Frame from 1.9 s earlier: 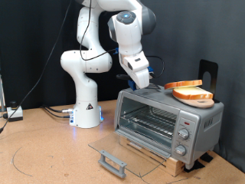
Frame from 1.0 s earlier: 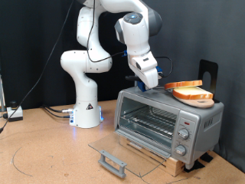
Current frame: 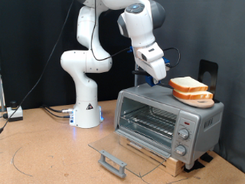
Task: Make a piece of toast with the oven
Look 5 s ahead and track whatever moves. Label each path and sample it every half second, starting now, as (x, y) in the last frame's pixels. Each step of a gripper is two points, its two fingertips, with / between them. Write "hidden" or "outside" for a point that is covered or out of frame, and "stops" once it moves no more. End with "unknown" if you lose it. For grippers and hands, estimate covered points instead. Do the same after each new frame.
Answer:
slice of white bread: (188, 84) (192, 86) (193, 88) (194, 89) (194, 89) (194, 89) (197, 88) (195, 85) (192, 83) (186, 79) (176, 76)
black-handled fork with blue grip block: (152, 79) (156, 80) (158, 83) (157, 85) (158, 84) (160, 84) (166, 85) (163, 86) (161, 87) (154, 86) (145, 84)
gripper: (155, 82)/(150, 78) (158, 84)/(154, 80) (160, 86)/(156, 83) (159, 89)/(155, 85) (159, 88)/(156, 83) (161, 88)/(158, 83) (168, 89)/(164, 86) (171, 87)/(167, 85) (168, 89)/(165, 86) (154, 87)/(151, 83) (148, 86)/(144, 83)

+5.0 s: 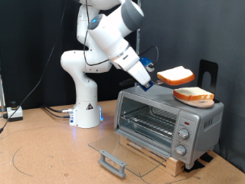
slice of white bread: (176, 76) (158, 74) (141, 73) (128, 76) (117, 83) (104, 91) (99, 97) (108, 104) (113, 105) (119, 106) (121, 106)
black-handled fork with blue grip block: (145, 84) (126, 82) (107, 81) (94, 84) (85, 90) (72, 97) (68, 102) (78, 107) (84, 106) (90, 104) (92, 103)
gripper: (148, 86)/(144, 83) (130, 85)/(127, 82) (111, 84)/(107, 81) (97, 87)/(94, 84) (87, 95)/(82, 92) (75, 101)/(69, 98) (68, 107)/(63, 104) (81, 111)/(75, 108) (93, 110)/(86, 106) (95, 108)/(90, 104) (95, 107)/(90, 103)

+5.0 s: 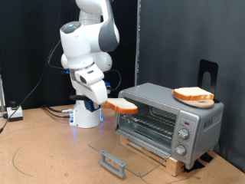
slice of white bread: (121, 106) (125, 110) (128, 120) (137, 121) (142, 121) (146, 117) (153, 110) (156, 109) (152, 113) stops
black-handled fork with blue grip block: (92, 103) (98, 108) (104, 117) (120, 118) (128, 117) (131, 114) (135, 107) (133, 102) (122, 107) (115, 108) (109, 104)
gripper: (95, 107)/(90, 103) (96, 107)/(91, 103) (101, 122)/(95, 118) (125, 122)/(117, 119) (133, 121)/(125, 118) (135, 119)/(126, 117) (143, 110)/(134, 109) (139, 104)/(130, 103) (126, 111)/(117, 109) (120, 115)/(112, 112) (113, 107)/(106, 104)

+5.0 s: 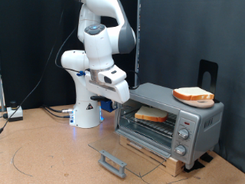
black-handled fork with blue grip block: (109, 104) (112, 94) (110, 78) (120, 76) (130, 75) (140, 73) (144, 78) (148, 82) (150, 84) stops
gripper: (113, 107)/(106, 104) (115, 97)/(108, 95) (114, 80)/(107, 80) (125, 76)/(118, 75) (136, 74)/(128, 73) (144, 75)/(137, 74) (151, 85)/(145, 84) (157, 84)/(145, 82) (157, 69)/(144, 70) (154, 68)/(141, 69) (145, 74)/(132, 74)

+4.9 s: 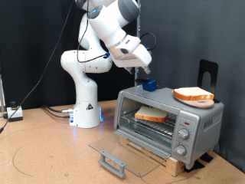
gripper: (147, 73)/(134, 73) (139, 78)/(126, 77) (136, 81)/(123, 80) (115, 86)/(104, 84) (93, 91)/(84, 89) (83, 98)/(77, 93) (84, 107)/(80, 100) (89, 109)/(88, 99) (93, 109)/(99, 93) (96, 105)/(102, 85) (87, 113)/(94, 92)

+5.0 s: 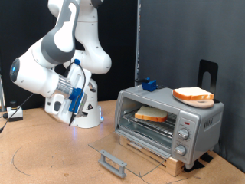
glass oven door with grey handle: (126, 154) (126, 154) (126, 154) (126, 154) (126, 154) (126, 154) (128, 146) (131, 137) (137, 129) (145, 122) (146, 122)
gripper: (87, 113)/(94, 92) (83, 121)/(92, 102) (75, 140)/(85, 122) (70, 153)/(80, 134) (85, 155)/(93, 135) (96, 151)/(103, 132) (100, 135)/(103, 115) (104, 123)/(105, 103) (112, 112)/(112, 92) (121, 105)/(121, 86) (115, 108)/(119, 89)

